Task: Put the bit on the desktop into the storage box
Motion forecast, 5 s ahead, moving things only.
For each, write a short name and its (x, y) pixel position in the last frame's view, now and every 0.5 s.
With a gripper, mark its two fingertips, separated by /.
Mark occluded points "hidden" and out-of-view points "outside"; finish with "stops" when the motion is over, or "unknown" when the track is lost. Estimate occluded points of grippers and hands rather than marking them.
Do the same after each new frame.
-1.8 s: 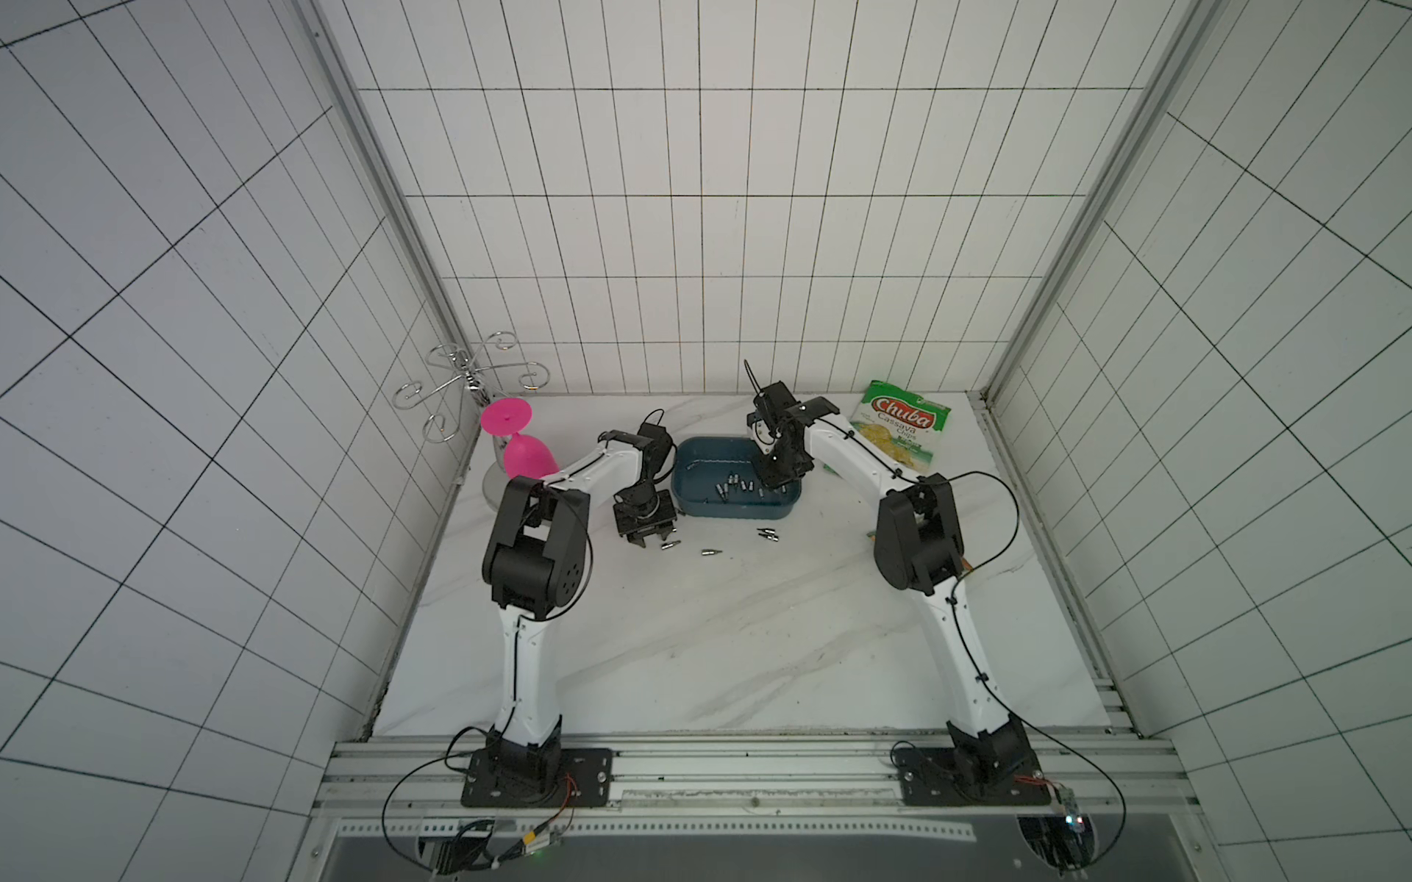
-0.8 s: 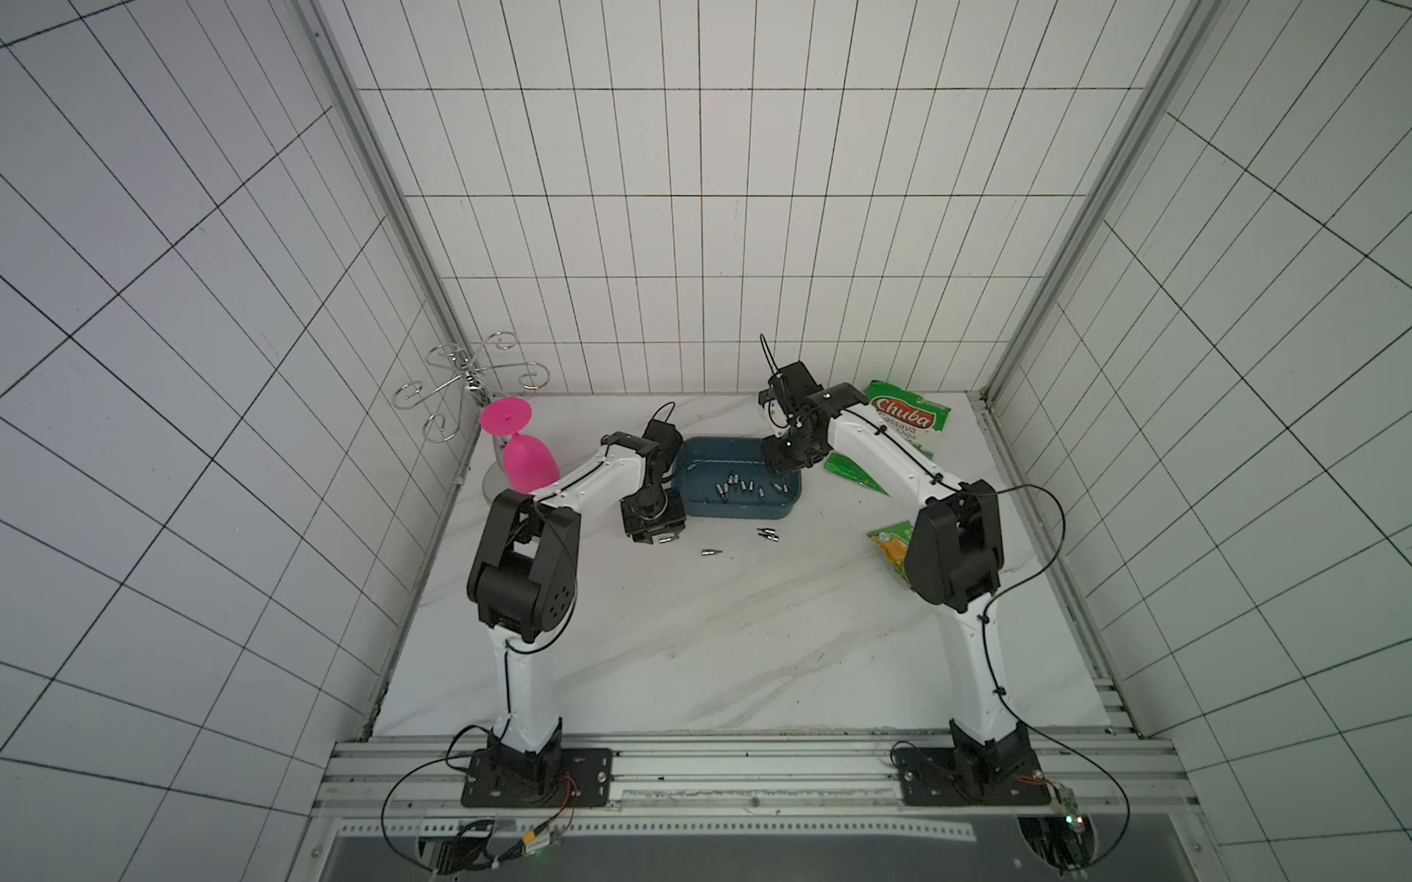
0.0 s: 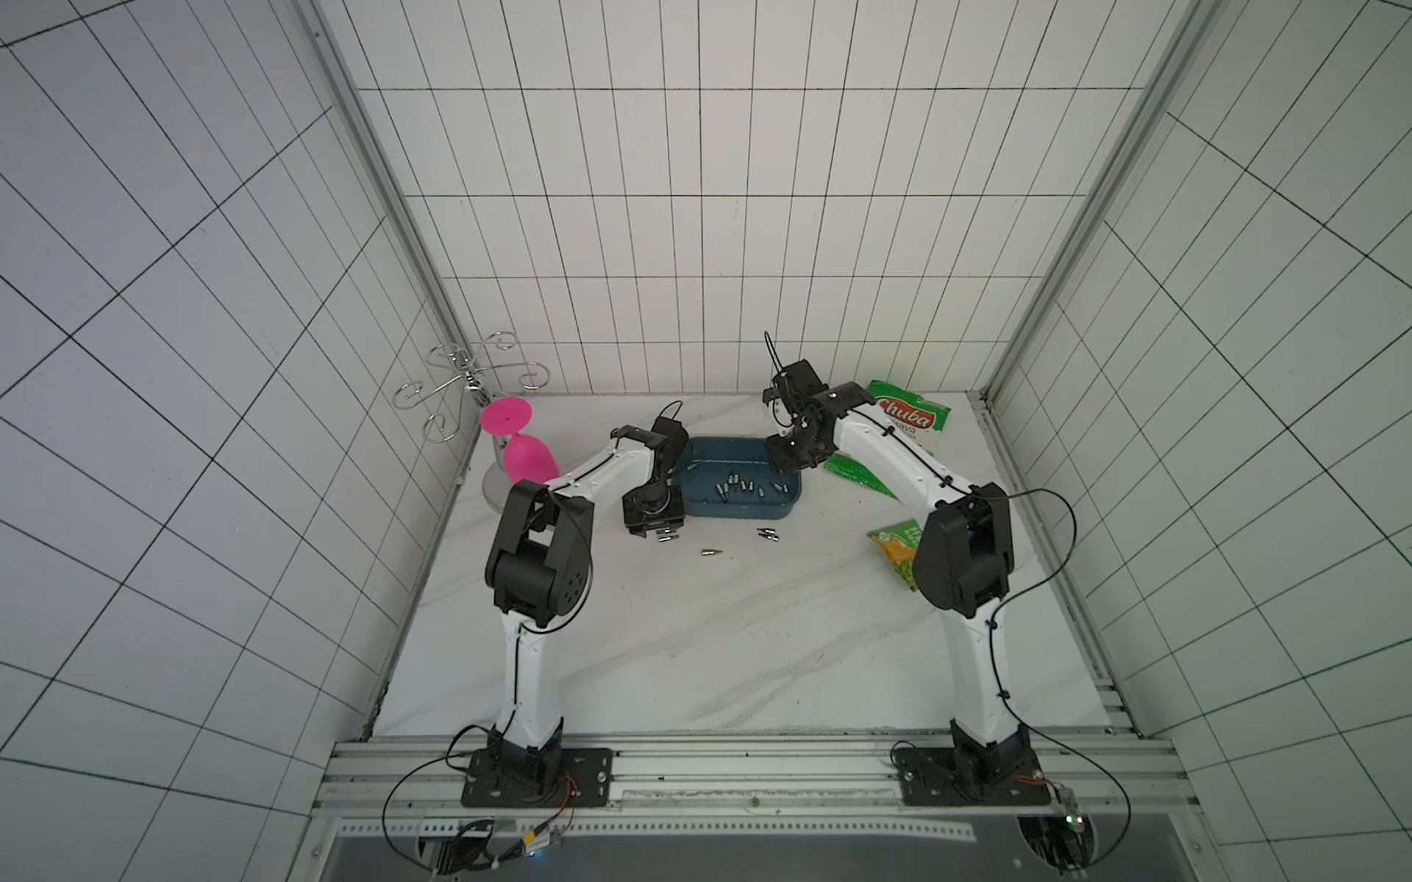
robot's left gripper: (646, 534)/(670, 530) (646, 531)/(670, 526) (649, 531)/(673, 525) (652, 538)/(676, 533) (654, 542)/(672, 538) (660, 542)/(664, 541) (657, 544)/(662, 543) (663, 485)/(667, 484) (715, 470)/(718, 469) (725, 472)/(728, 471) (725, 477)/(729, 476)
robot's right gripper: (774, 467)/(796, 459) (775, 468)/(796, 460) (777, 467)/(799, 460) (780, 467)/(801, 460) (783, 470)/(804, 463) (779, 480)/(799, 472) (775, 488)/(797, 480) (789, 500)/(813, 492) (807, 525)/(833, 518) stops

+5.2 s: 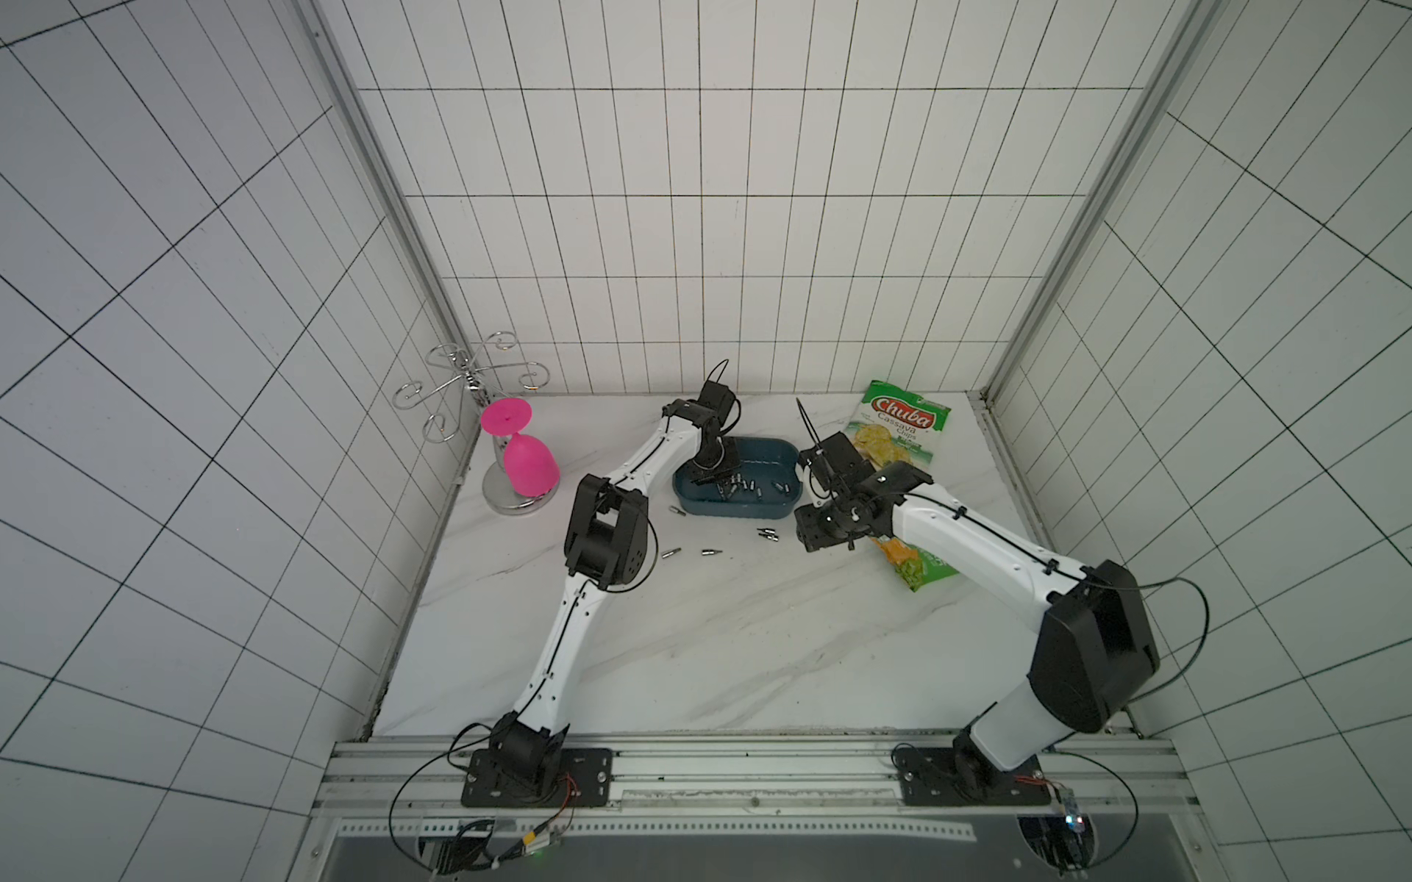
robot's left gripper: (725, 479)/(729, 478) (718, 477)/(735, 472) (695, 467)/(715, 460) (657, 525)/(678, 518) (638, 558)/(660, 552) (632, 557)/(654, 551) (634, 559)/(655, 554) (638, 552)/(660, 548) (651, 547)/(675, 546) stops
robot's right gripper: (799, 536)/(824, 529) (789, 545)/(814, 537) (775, 554)/(798, 545) (764, 548)/(786, 538) (758, 543)/(778, 534) (757, 543)/(770, 538) (761, 545)/(768, 542) (765, 551)/(771, 547) (779, 561)/(783, 559) (777, 516)/(782, 513) (779, 493)/(784, 491)

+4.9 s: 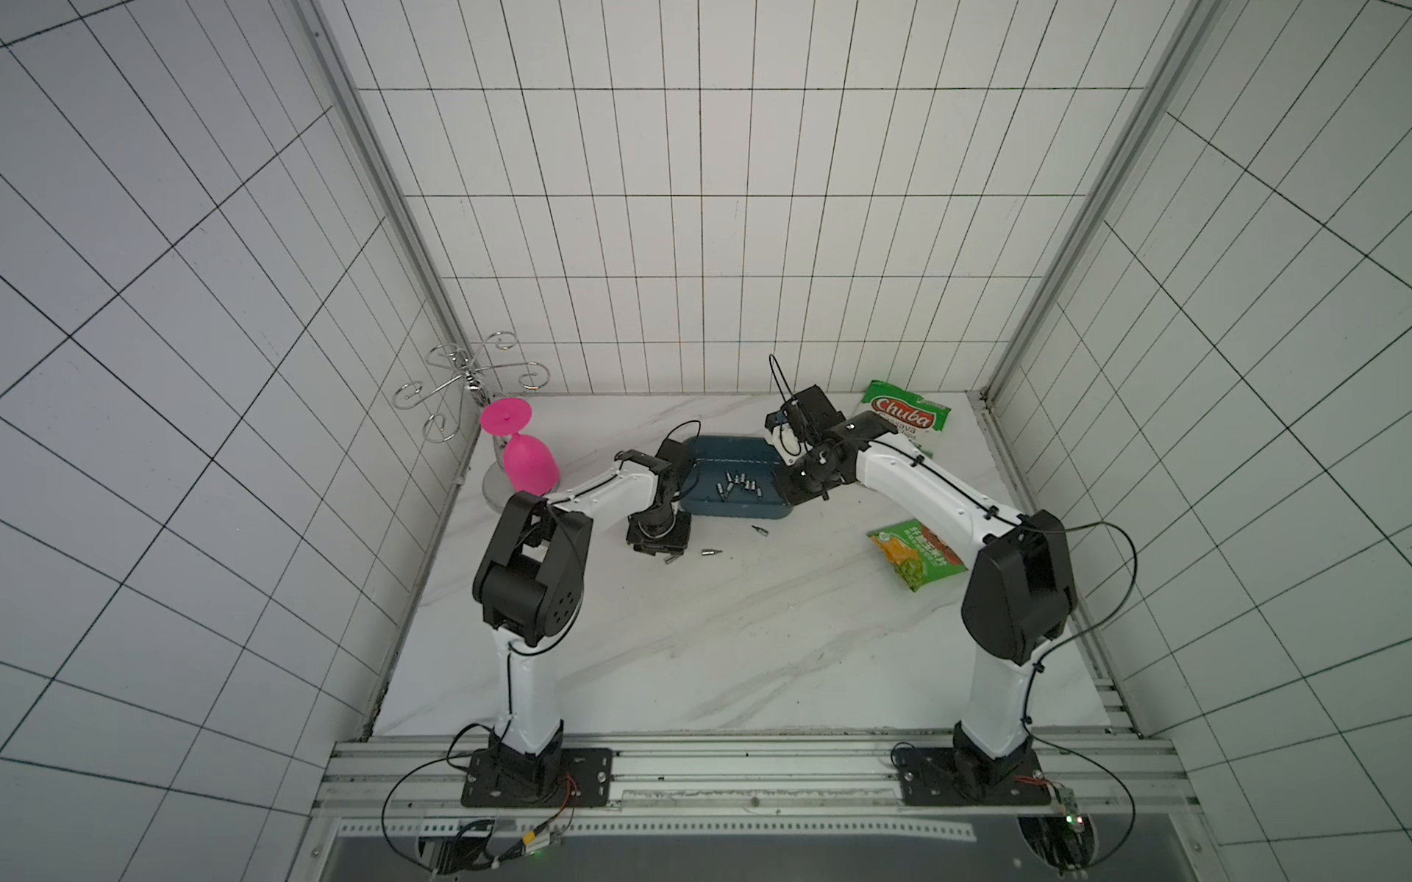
robot's left gripper: (656, 553)/(677, 555) (660, 553)/(682, 555) (665, 554)/(682, 556) (664, 555)/(683, 558) (665, 561)/(680, 563) (669, 565)/(674, 566) (666, 572)/(670, 573) (660, 563)/(664, 563) (667, 506)/(672, 506) (683, 474)/(688, 475) (709, 466)/(714, 466)
robot's right gripper: (781, 494)/(785, 492) (776, 487)/(780, 485) (773, 483)/(778, 482) (770, 484)/(775, 482) (769, 484)/(773, 482) (764, 481)/(769, 480) (764, 479)/(768, 477) (772, 485)/(776, 483) (765, 484)/(783, 477) (782, 433)/(808, 427) (813, 479)/(841, 475)

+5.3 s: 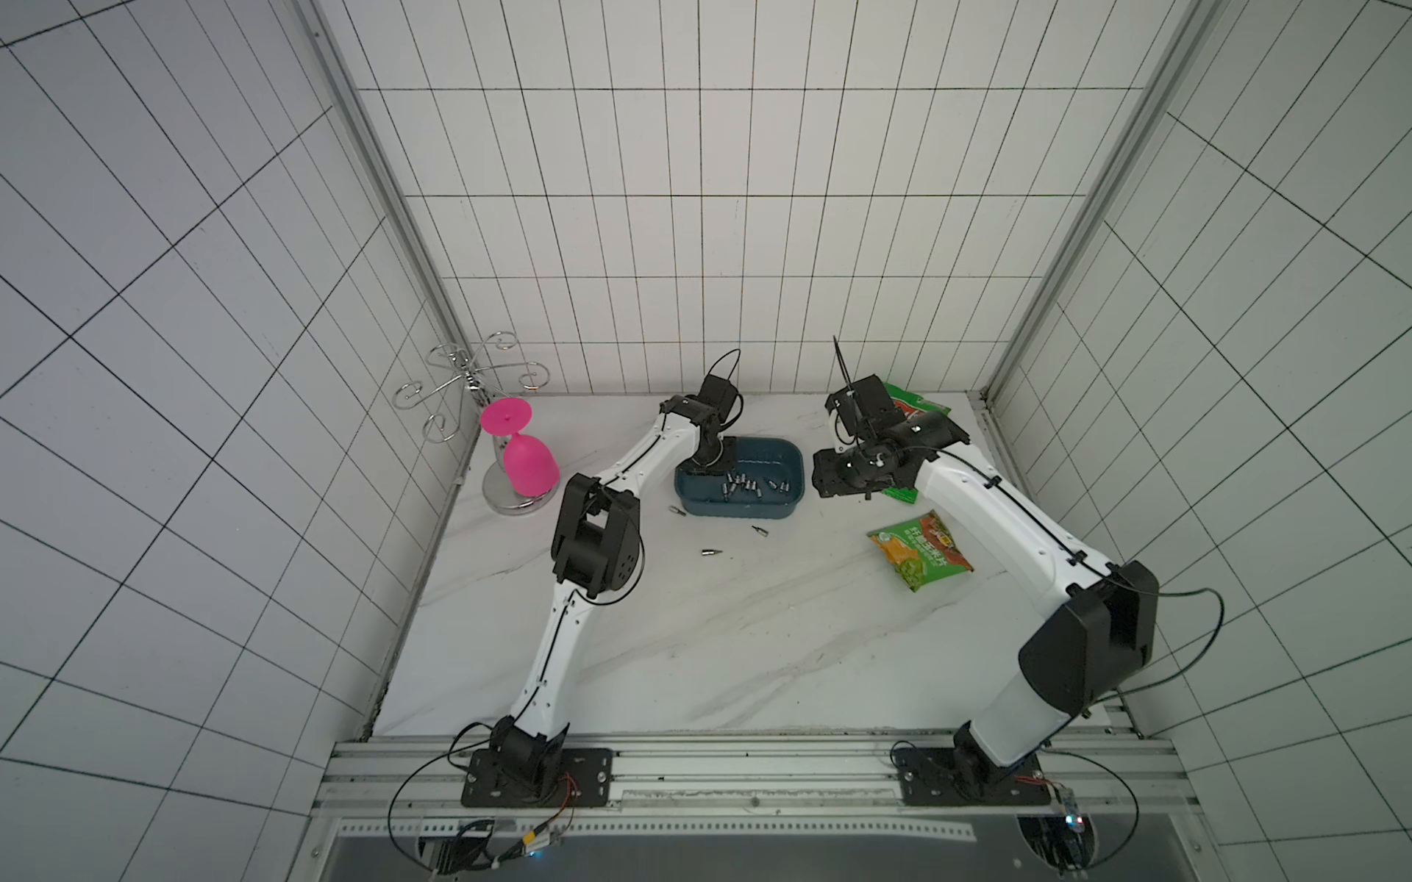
robot's left gripper: (717, 469)/(720, 469) (719, 474)/(723, 474) (715, 482)/(728, 482) (703, 452)/(728, 452) (661, 469)/(695, 468) (667, 480)/(705, 478) (691, 485)/(728, 481) (689, 490)/(726, 485) (649, 493)/(686, 484) (679, 483)/(715, 474) (705, 478)/(740, 469)

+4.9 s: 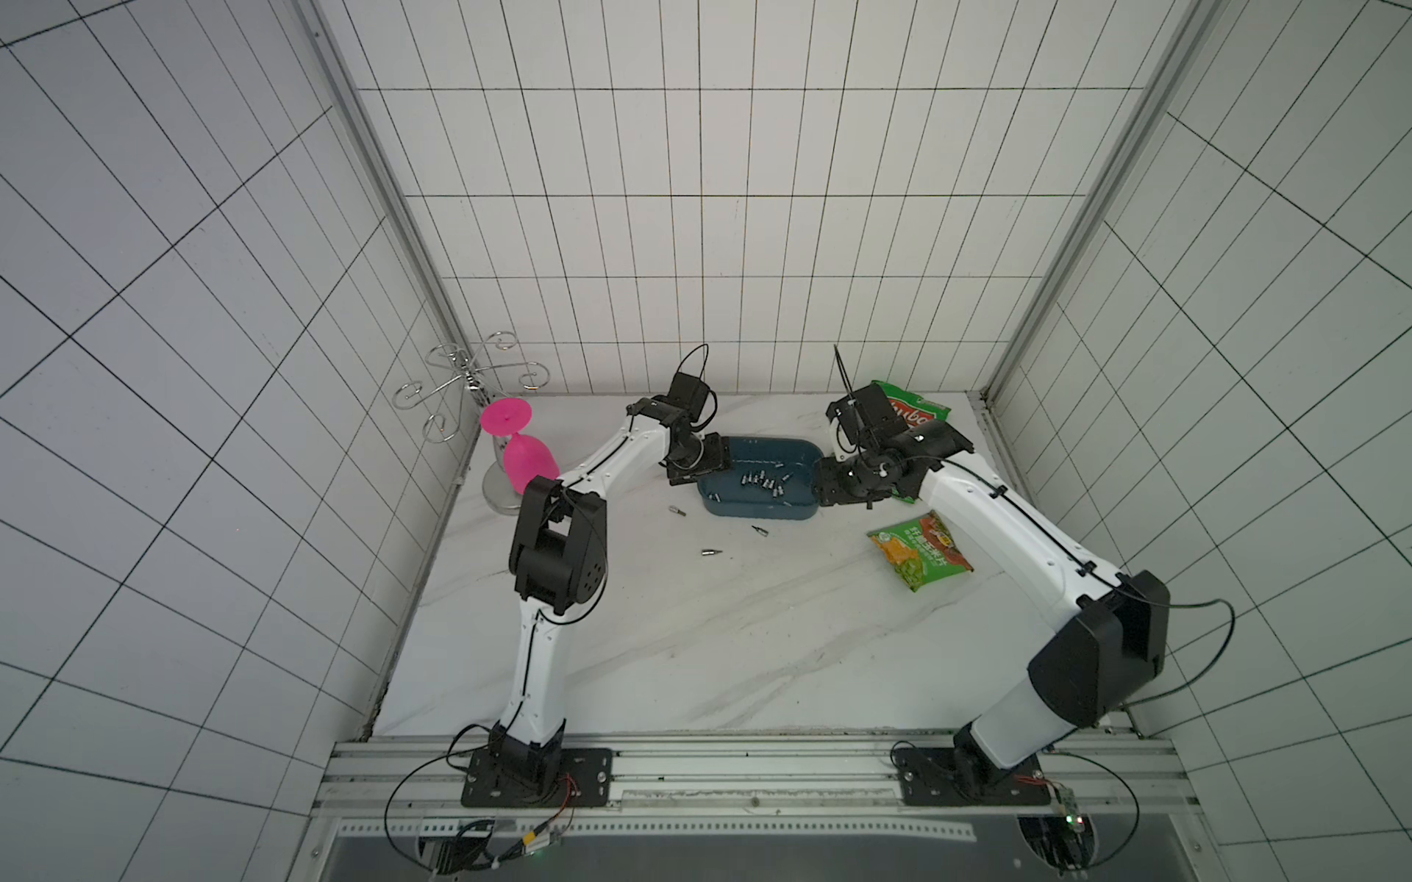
small metal bit: (677, 509) (677, 509) (677, 509) (677, 509) (677, 509) (677, 509) (674, 512) (669, 514) (656, 519) (632, 526) (614, 534)
robot's left gripper: (699, 478)/(734, 469) (683, 477)/(720, 466) (646, 504)/(681, 494) (648, 503)/(682, 496) (653, 501)/(685, 494) (658, 510)/(682, 505) (668, 512)/(681, 510) (673, 512)/(677, 512) (646, 518)/(650, 517) (623, 525)/(628, 524) (611, 532)/(615, 531)
robot's right gripper: (813, 491)/(841, 488) (817, 489)/(845, 487) (816, 491)/(844, 489) (816, 493)/(844, 491) (816, 495)/(844, 492) (818, 494)/(846, 492) (818, 494)/(845, 492) (812, 513)/(839, 510) (762, 527)/(785, 519) (718, 529)/(738, 518) (704, 545)/(720, 533)

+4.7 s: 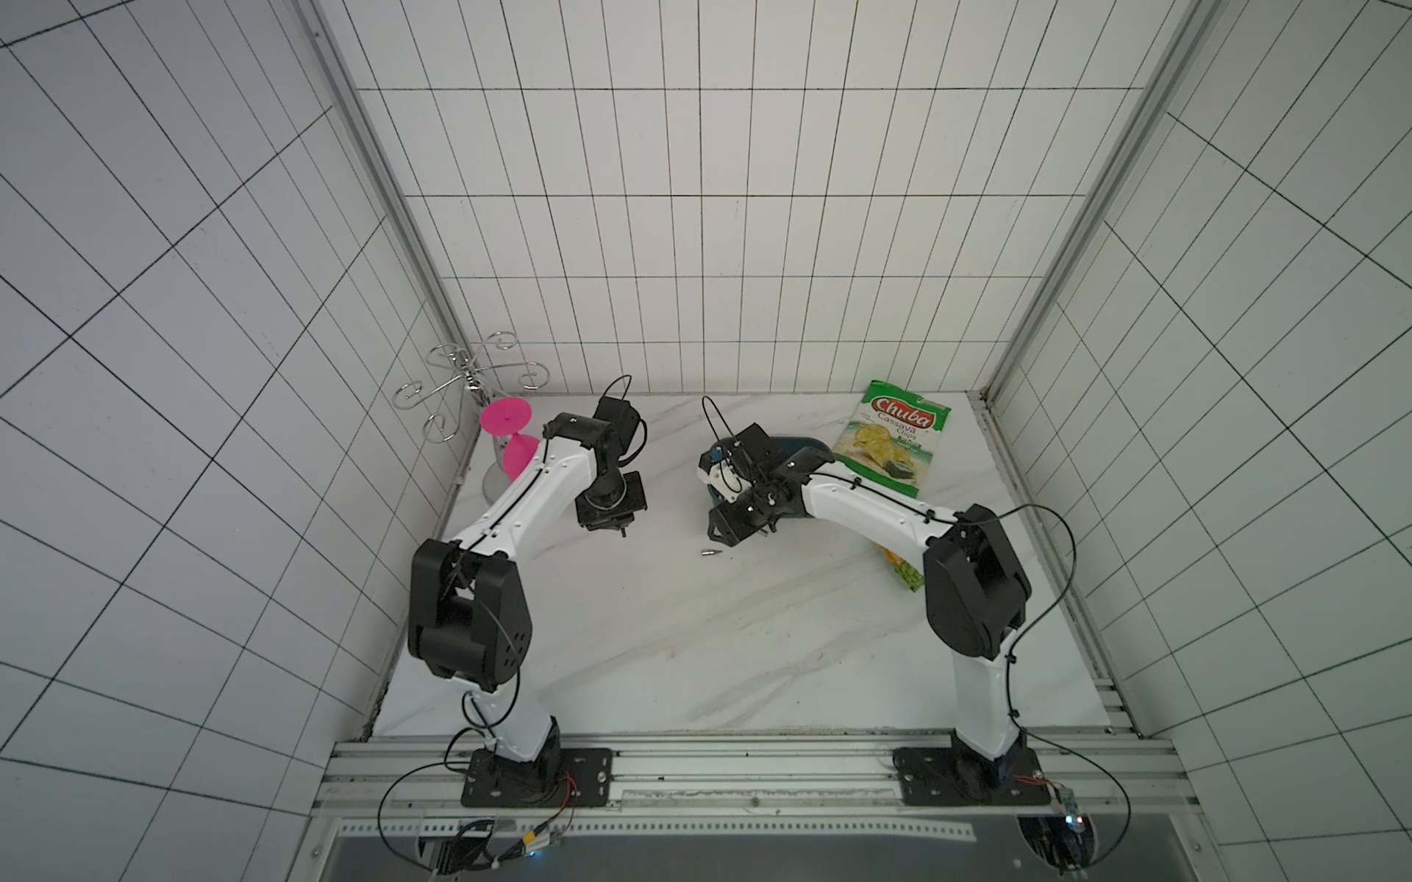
small metal bit: (622, 529) (609, 537) (604, 542) (602, 547) (602, 547) (605, 545) (617, 537) (629, 529) (660, 501) (693, 473) (703, 462)
small metal bit: (710, 551) (710, 551) hidden hidden hidden hidden hidden hidden hidden (788, 463) (786, 482)
robot's left gripper: (620, 526)/(624, 524) (606, 536)/(610, 534) (603, 541)/(607, 539) (599, 543)/(604, 542) (599, 544)/(604, 542) (600, 544)/(605, 542) (600, 544)/(605, 543) (620, 531)/(625, 530) (663, 487)/(668, 485) (693, 471)/(697, 470) (704, 457)/(708, 456)
robot's right gripper: (710, 537)/(728, 525) (703, 549)/(718, 538) (700, 556)/(715, 545) (698, 561)/(711, 550) (704, 557)/(711, 552) (708, 557)/(711, 554) (714, 530)/(718, 527) (781, 477)/(786, 474) (802, 465)/(807, 463) (810, 458)/(815, 457) (808, 481)/(812, 479)

